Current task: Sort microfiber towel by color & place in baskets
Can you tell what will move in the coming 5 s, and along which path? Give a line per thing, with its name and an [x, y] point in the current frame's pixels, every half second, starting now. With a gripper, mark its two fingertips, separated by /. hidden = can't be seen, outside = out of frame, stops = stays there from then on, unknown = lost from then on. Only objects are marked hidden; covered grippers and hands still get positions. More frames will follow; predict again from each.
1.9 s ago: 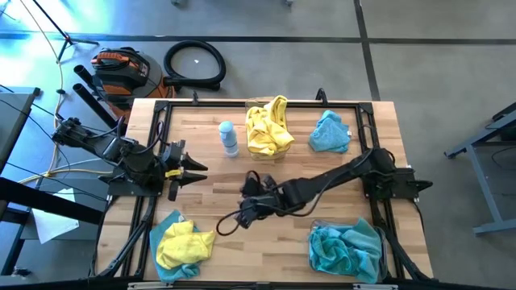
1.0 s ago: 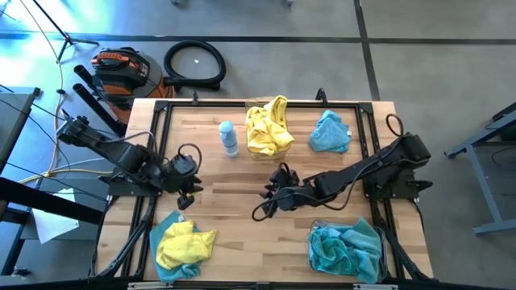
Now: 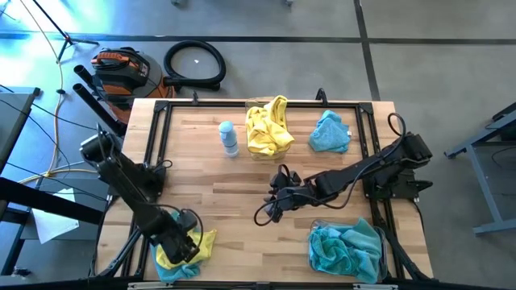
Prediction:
yellow microfiber towel: [183, 245] [183, 242] [190, 227] [207, 204] [227, 196] [236, 180] [235, 171] [242, 153] [252, 126] [257, 100] [260, 109]
robot's left gripper: [183, 239]/[187, 244] [184, 241]/[184, 241] [187, 205]/[187, 205] [203, 182]/[203, 182] [225, 178]/[225, 178] [235, 158]/[235, 158] [240, 148]/[240, 148] [236, 144]/[236, 149] [207, 149]/[207, 156] [191, 153]/[192, 159] [191, 155]/[192, 161]
robot's right gripper: [264, 199]/[269, 193] [264, 199]/[269, 192] [264, 198]/[268, 192] [246, 186]/[250, 180] [239, 174]/[243, 165] [239, 169]/[244, 157] [238, 164]/[238, 163] [239, 160]/[239, 160] [266, 115]/[266, 115] [269, 89]/[269, 89] [268, 117]/[268, 117]

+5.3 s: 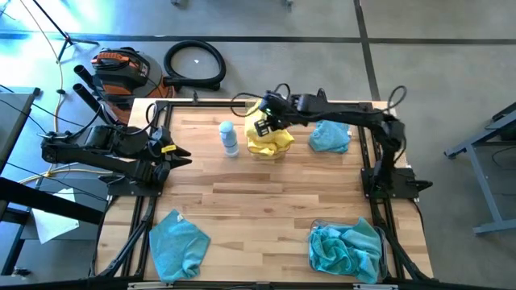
blue microfiber towel: [330, 134] [330, 134] [330, 134] [330, 134] [330, 134] [330, 134] [330, 134] [330, 135] [329, 141] [331, 148] [326, 180]
robot's right gripper: [270, 122]/[271, 122] [265, 131]/[265, 131] [260, 132]/[265, 131] [263, 121]/[269, 119] [289, 119]/[296, 115] [300, 125]/[306, 121] [323, 130]/[330, 131] [326, 142]/[332, 144] [327, 155]/[328, 155] [338, 150]/[338, 150] [337, 176]/[337, 176]

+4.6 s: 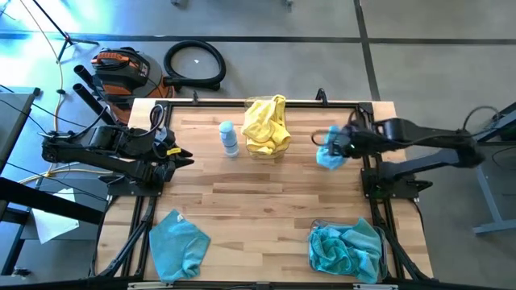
blue microfiber towel: [332, 149] [325, 188] [350, 260] [346, 256] [338, 250] [337, 247] stops
robot's left gripper: [192, 156]/[194, 161] [192, 156]/[194, 161] [192, 156]/[194, 161] [192, 156]/[194, 161] [192, 157]/[194, 162] [192, 157]/[194, 162] [192, 156]/[194, 162] [192, 156]/[194, 162] [194, 157]/[196, 162] [199, 161]/[201, 166] [200, 177]/[202, 182]
robot's right gripper: [339, 151]/[339, 151] [335, 187]/[335, 187] [369, 262]/[369, 262] [355, 244]/[355, 244] [329, 256]/[329, 256] [325, 247]/[326, 246] [316, 258]/[323, 254] [324, 254]/[331, 250] [307, 220]/[314, 216] [262, 205]/[268, 200] [270, 207]/[275, 201]

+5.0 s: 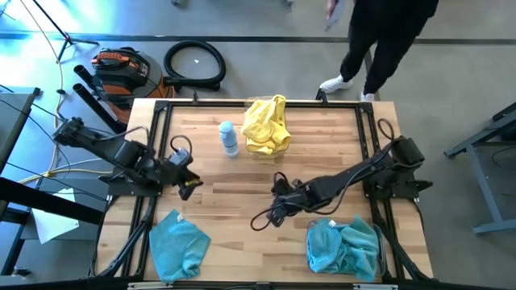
teal microfiber towel: [177, 247] [177, 247] [177, 247] [175, 250] [202, 236] [224, 210] [242, 191] [237, 178] [234, 173] [231, 178] [228, 184]
robot's left gripper: [200, 177]/[202, 182] [196, 203]/[200, 206] [182, 228]/[187, 231] [173, 249]/[178, 252] [199, 235]/[199, 235] [219, 210]/[219, 210] [235, 187]/[235, 187] [239, 174]/[239, 174] [231, 168]/[231, 168] [222, 178]/[222, 178] [230, 179]/[230, 179]
robot's right gripper: [270, 207]/[275, 201] [288, 196]/[292, 190] [293, 194]/[296, 189] [293, 195]/[296, 189] [291, 194]/[295, 189] [275, 196]/[276, 188] [251, 187]/[252, 178] [240, 174]/[242, 165] [239, 173]/[241, 164] [234, 177]/[234, 168] [233, 182]/[233, 173]

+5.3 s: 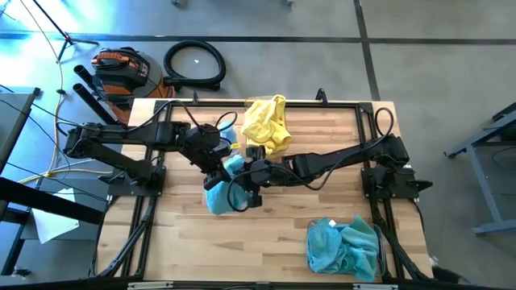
teal microfiber towel: [227, 187] [234, 196] [256, 207] [313, 237] [338, 251] [341, 254] stops
robot's left gripper: [230, 179]/[230, 179] [237, 173]/[237, 174] [245, 168]/[245, 173] [242, 170]/[242, 174] [242, 170]/[242, 174] [242, 170]/[242, 174] [242, 170]/[242, 174] [242, 170]/[242, 174] [242, 169]/[242, 174] [223, 156]/[223, 162] [205, 156]/[204, 162]
robot's right gripper: [233, 180]/[233, 173] [237, 181]/[237, 180] [266, 195]/[266, 195] [319, 230]/[319, 230] [357, 236]/[357, 236] [337, 250]/[337, 250] [332, 253]/[332, 253] [329, 254]/[335, 252] [332, 259]/[340, 256] [319, 230]/[327, 227] [275, 149]/[283, 146]

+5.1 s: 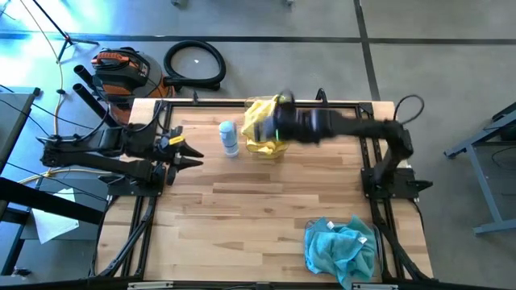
robot's left gripper: [204, 157]/[203, 162] [197, 146]/[197, 152] [194, 138]/[195, 144] [194, 137]/[195, 143] [194, 136]/[195, 142] [194, 136]/[195, 142] [194, 136]/[195, 141] [193, 134]/[195, 139] [193, 134]/[195, 139] [193, 134]/[195, 139] [201, 135]/[202, 140]
robot's right gripper: [268, 130]/[275, 128] [261, 106]/[261, 106] [255, 132]/[255, 132] [260, 116]/[260, 116] [270, 147]/[270, 147] [288, 179]/[288, 179] [306, 177]/[306, 177] [314, 176]/[314, 176] [322, 167]/[322, 167] stops

